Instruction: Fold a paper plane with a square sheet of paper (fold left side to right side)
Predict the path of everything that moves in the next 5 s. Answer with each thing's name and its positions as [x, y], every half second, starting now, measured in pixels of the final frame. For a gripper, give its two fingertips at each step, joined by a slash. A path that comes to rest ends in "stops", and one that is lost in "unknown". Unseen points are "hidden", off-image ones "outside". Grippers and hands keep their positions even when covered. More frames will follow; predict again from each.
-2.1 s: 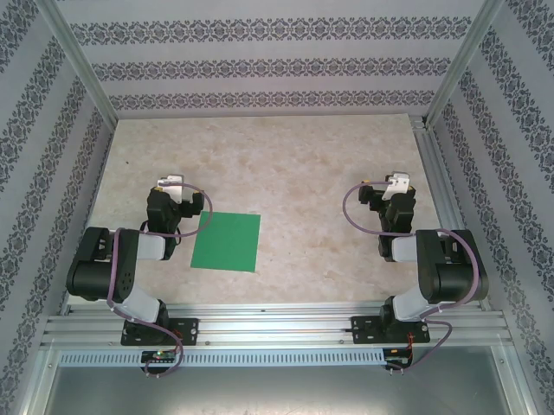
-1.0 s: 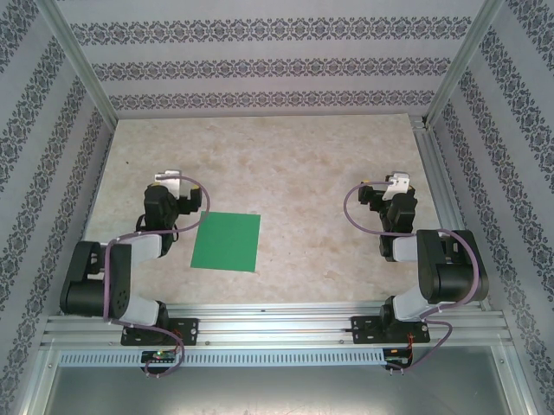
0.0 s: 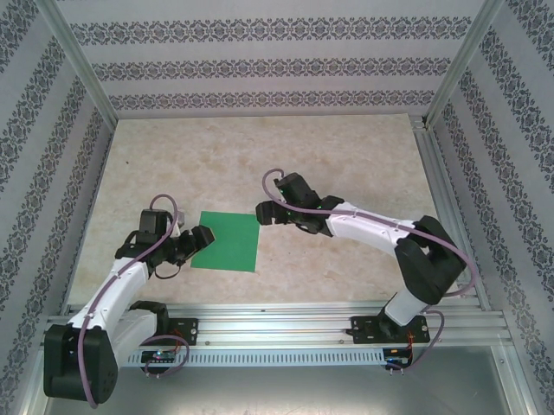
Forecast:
green paper sheet: [226, 241] [226, 241] [228, 240] [231, 238] [232, 237] [260, 214] [294, 186] [290, 190] [291, 191] [290, 204] [263, 210]
robot's left gripper: [198, 251]/[213, 239] [207, 256]/[223, 244] [212, 256]/[229, 244] [216, 253]/[234, 243] [216, 253]/[235, 242] [212, 225]/[232, 214] [214, 192]/[230, 189] [250, 181]/[254, 196] [258, 196]/[258, 196] [260, 208]/[260, 208] [244, 214]/[244, 214]
robot's right gripper: [262, 212]/[287, 208] [248, 214]/[272, 211] [242, 218]/[265, 214] [240, 219]/[261, 217] [241, 229]/[250, 228] [258, 216]/[260, 216] [302, 182]/[303, 181] [309, 185]/[309, 184] [308, 187]/[310, 184] [333, 175]/[352, 175] [337, 197]/[356, 204]

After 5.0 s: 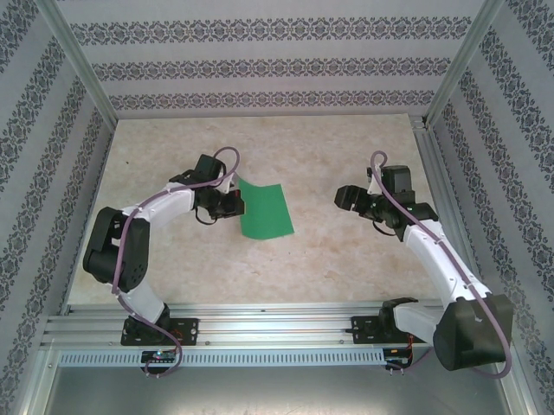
green paper sheet: [263, 210] [257, 205] [257, 203] [257, 203] [258, 201] [258, 202] [259, 202] [262, 202] [266, 201] stops
robot's left gripper: [244, 213]/[244, 213] [236, 205]/[237, 205] [235, 203]/[236, 203] [237, 202]/[237, 202] [239, 199]/[239, 199] [239, 199]/[239, 199] [239, 200]/[241, 201] [221, 199]/[234, 198] [228, 206]/[243, 203] [241, 204]/[257, 202] [248, 207]/[264, 207]
robot's right gripper: [337, 197]/[355, 204] [299, 189]/[310, 198] [263, 166]/[272, 176] [247, 162]/[256, 174] [246, 162]/[255, 174] [249, 168]/[256, 176] [252, 172]/[253, 173] [262, 177]/[262, 177] [269, 173]/[269, 173] [278, 179]/[278, 179] [278, 180]/[278, 180]

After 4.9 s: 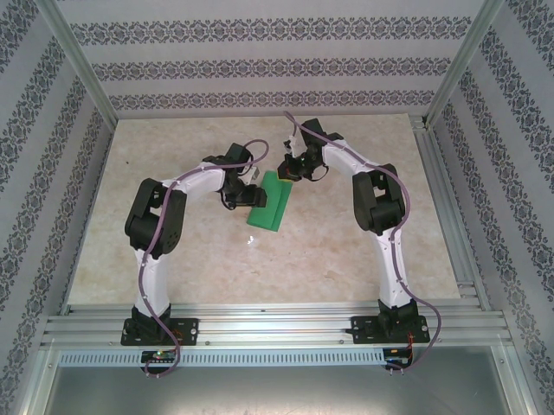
robot's right gripper: [278, 179]/[278, 179] [281, 180]/[281, 180] [283, 181]/[283, 181] [284, 185]/[284, 185] [286, 184]/[286, 184] stops

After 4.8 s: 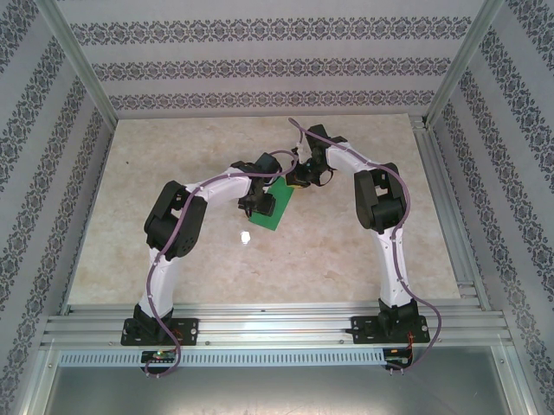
robot's left gripper: [252, 210]/[266, 214] [252, 211]/[266, 214] [252, 211]/[266, 214] [252, 210]/[266, 214] [252, 210]/[267, 214] [249, 208]/[268, 210] [267, 198]/[273, 197] [271, 198]/[276, 197] [265, 207]/[270, 206] [264, 208]/[269, 207] [259, 211]/[265, 210]
robot's right gripper: [287, 185]/[288, 186] [295, 178]/[301, 179] [288, 186]/[290, 187] [283, 192]/[284, 193] stops

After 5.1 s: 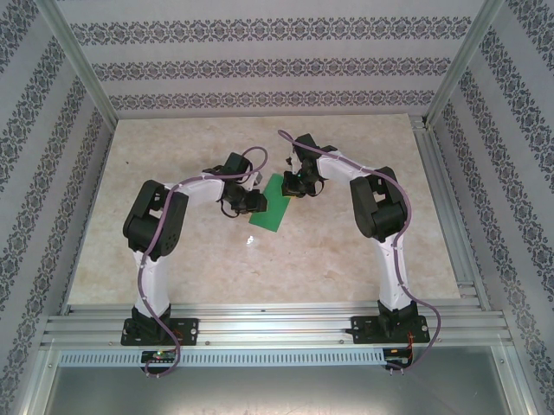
robot's left gripper: [259, 211]/[264, 211] [255, 217]/[260, 216] [241, 224]/[246, 222] [259, 208]/[262, 208] [258, 216]/[261, 215] stops
robot's right gripper: [285, 196]/[287, 196] [285, 196]/[287, 197] [285, 196]/[287, 197] [285, 196]/[287, 197] [285, 196]/[287, 196] [285, 185]/[287, 185] [266, 194]/[266, 194] [264, 195]/[264, 195] [266, 188]/[266, 188] [285, 185]/[286, 185] [272, 207]/[273, 208]

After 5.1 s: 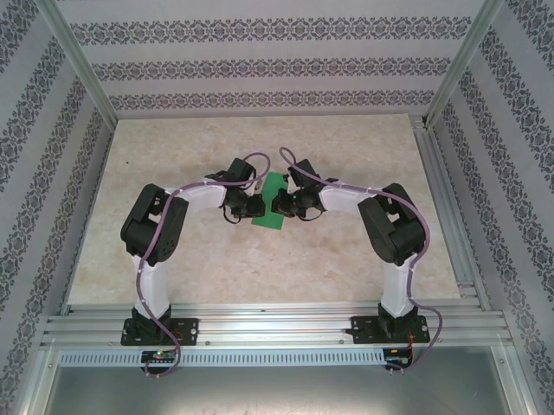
robot's left gripper: [259, 215]/[262, 215] [259, 215]/[263, 215] [257, 202]/[262, 201] [264, 203]/[267, 202] [265, 198]/[268, 197] [258, 191]/[261, 189] [247, 186]/[251, 184] [263, 202]/[265, 200] [260, 215]/[263, 214] [254, 227]/[257, 226] [256, 203]/[258, 202]

